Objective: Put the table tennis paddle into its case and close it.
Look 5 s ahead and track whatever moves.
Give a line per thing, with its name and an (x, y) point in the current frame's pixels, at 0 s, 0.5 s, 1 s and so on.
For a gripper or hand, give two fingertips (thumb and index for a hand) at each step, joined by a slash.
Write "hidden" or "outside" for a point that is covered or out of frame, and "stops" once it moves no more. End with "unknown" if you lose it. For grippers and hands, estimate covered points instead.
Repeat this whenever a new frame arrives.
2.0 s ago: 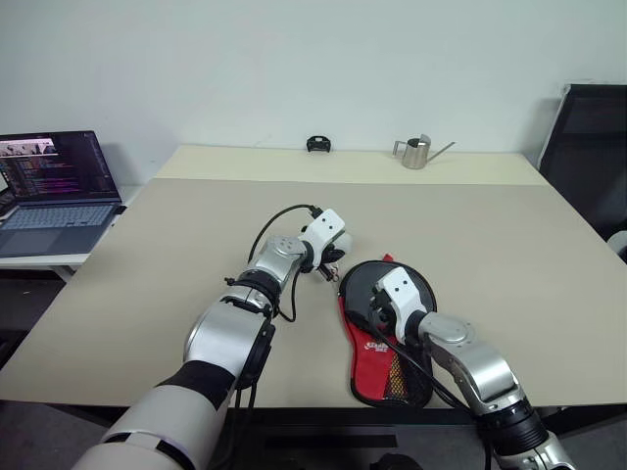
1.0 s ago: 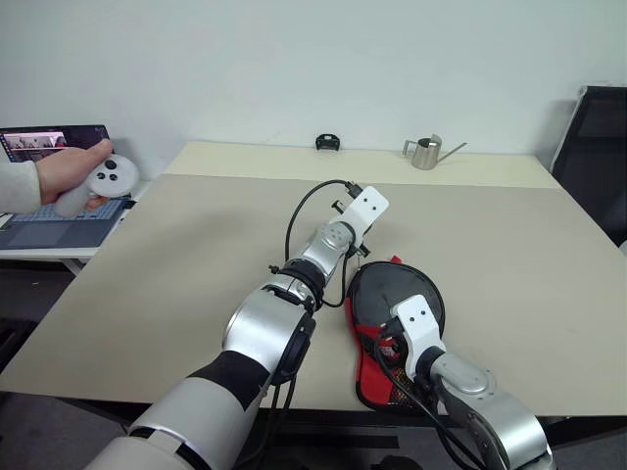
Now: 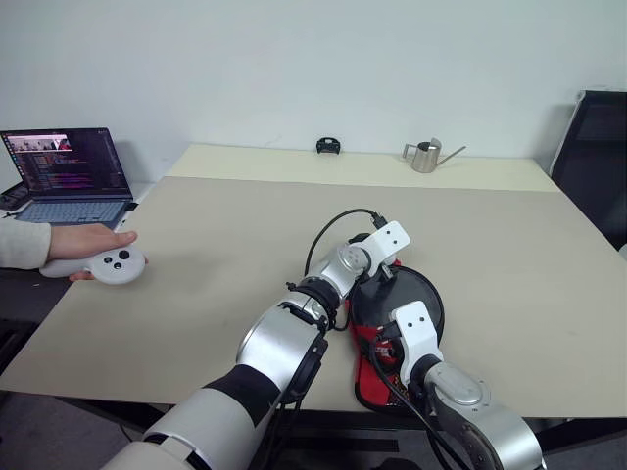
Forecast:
white plush zipper charm: (384, 253) (376, 249) (375, 249) (379, 249) (384, 248) (388, 247) (387, 246) (386, 246) (381, 246) (378, 244) (386, 239)
white VR controller: (102, 265) (24, 240) hidden hidden hidden hidden hidden hidden hidden hidden hidden
left gripper: (392, 264)/(368, 241) (393, 262)/(361, 237) (365, 241)/(332, 221) (369, 257)/(342, 232) (383, 283)/(365, 249) (407, 310)/(396, 267) (407, 319)/(396, 279) (408, 326)/(397, 288) (407, 325)/(394, 288) (406, 325)/(393, 288) (410, 324)/(399, 287)
right gripper: (359, 340)/(389, 319) (351, 332)/(380, 310) (352, 325)/(380, 302) (382, 317)/(409, 293) (418, 307)/(444, 283) (448, 300)/(470, 275) (417, 261)/(442, 244) (383, 229)/(410, 218) (369, 238)/(396, 226) (361, 248)/(386, 233) (375, 240)/(386, 232)
human hand: (136, 235)/(147, 261) (32, 206)/(67, 241) outside outside outside outside outside outside outside outside outside

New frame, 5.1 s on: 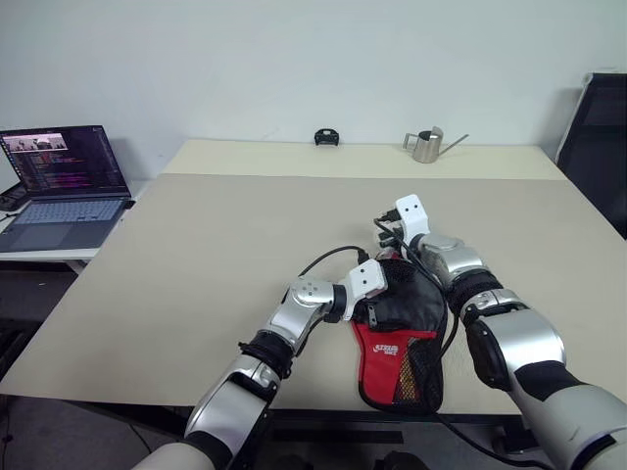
red and black paddle case: (400, 334) (399, 334) (400, 334) (406, 337) (412, 341) (415, 344) (415, 346) (416, 347) (416, 348) (412, 346) (410, 343)
white plush zipper charm: (388, 238) (418, 232) (454, 241) (484, 277) (486, 354) (482, 423) (469, 446) (454, 444) (444, 448) (436, 434) (439, 444)
left gripper: (410, 324)/(400, 287) (410, 324)/(400, 286) (411, 325)/(401, 286) (416, 328)/(406, 288) (423, 334)/(412, 293) (426, 338)/(415, 296) (427, 340)/(416, 298) (428, 340)/(417, 298) (429, 340)/(417, 298) (424, 337)/(412, 295) (357, 304)/(339, 270)
right gripper: (378, 239)/(386, 232) (405, 235)/(412, 228) (437, 243)/(444, 235) (469, 277)/(480, 269) (472, 354)/(483, 343) (467, 425)/(476, 411) (459, 450)/(467, 435) (443, 452)/(452, 432) (438, 468)/(447, 426) (447, 325)/(461, 301) (457, 275)/(475, 257)

